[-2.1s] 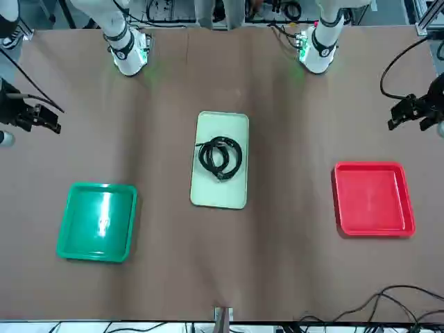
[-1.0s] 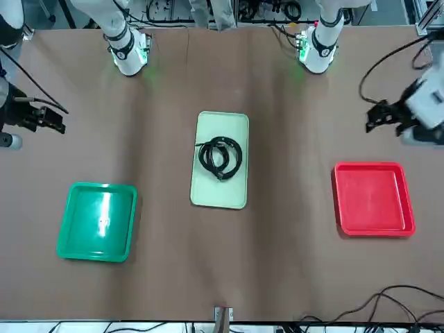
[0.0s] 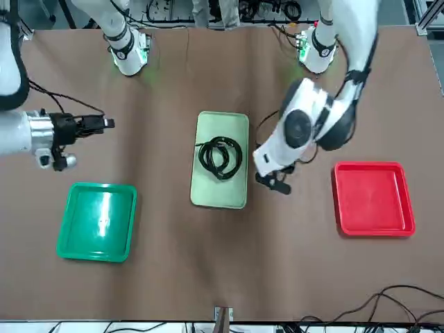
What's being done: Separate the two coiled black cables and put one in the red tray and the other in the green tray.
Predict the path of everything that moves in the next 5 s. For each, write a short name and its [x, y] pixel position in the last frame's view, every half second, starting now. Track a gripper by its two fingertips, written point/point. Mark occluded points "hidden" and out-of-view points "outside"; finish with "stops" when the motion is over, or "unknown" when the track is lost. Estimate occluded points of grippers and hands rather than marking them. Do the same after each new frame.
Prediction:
small coiled black cable: [214, 157] [214, 157] [214, 157] [214, 157] [213, 158] [212, 162] [212, 161] [208, 141] [206, 134] stops
large coiled black cable: [224, 158] [224, 158] [224, 158] [224, 158] [224, 159] [222, 162] [221, 158] [218, 139] [215, 133] stops
left gripper: [114, 126]/[113, 121] [130, 129]/[129, 124] [146, 132]/[145, 127] [159, 134]/[158, 129] [161, 135]/[160, 130] [164, 135]/[163, 130] [176, 133]/[174, 127] [178, 133]/[177, 128] [189, 131]/[187, 126] [195, 130]/[193, 125] [194, 131]/[193, 126]
right gripper: [257, 171]/[256, 162] [246, 168]/[245, 160] [234, 166]/[234, 157] [225, 163]/[226, 156] [228, 162]/[228, 159] [228, 163]/[227, 160] [228, 157]/[226, 153] [229, 134]/[227, 130] [231, 127]/[229, 122] stops

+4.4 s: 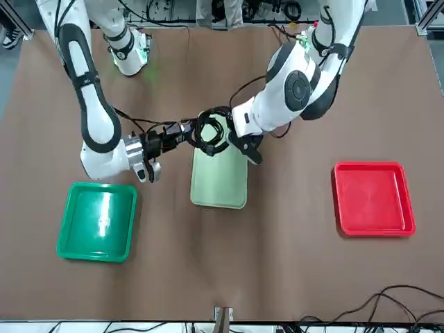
small coiled black cable: [206, 132] [206, 132] [206, 132] [204, 132] [182, 140] [129, 164] [117, 186] [105, 207] [98, 219] stops
large coiled black cable: [214, 131] [214, 131] [214, 131] [214, 130] [212, 132] [237, 150] [289, 157] [341, 165] [373, 175] [375, 190] [375, 201]
left gripper: [195, 130]/[194, 124] [194, 131]/[193, 126] [194, 132]/[192, 128] [191, 134]/[190, 130] [171, 137]/[170, 133] [115, 159]/[114, 155] [105, 178]/[104, 174] [94, 196]/[93, 193] [82, 206]/[82, 202] [68, 203]/[68, 197] [51, 189]/[53, 182]
right gripper: [230, 125]/[228, 120] [230, 125]/[228, 120] [230, 124]/[228, 119] [230, 124]/[228, 119] [230, 125]/[228, 120] [253, 139]/[251, 134] [307, 148]/[305, 143] [360, 156]/[359, 151] [393, 169]/[392, 164] [394, 186]/[395, 181] [405, 193]/[407, 182]

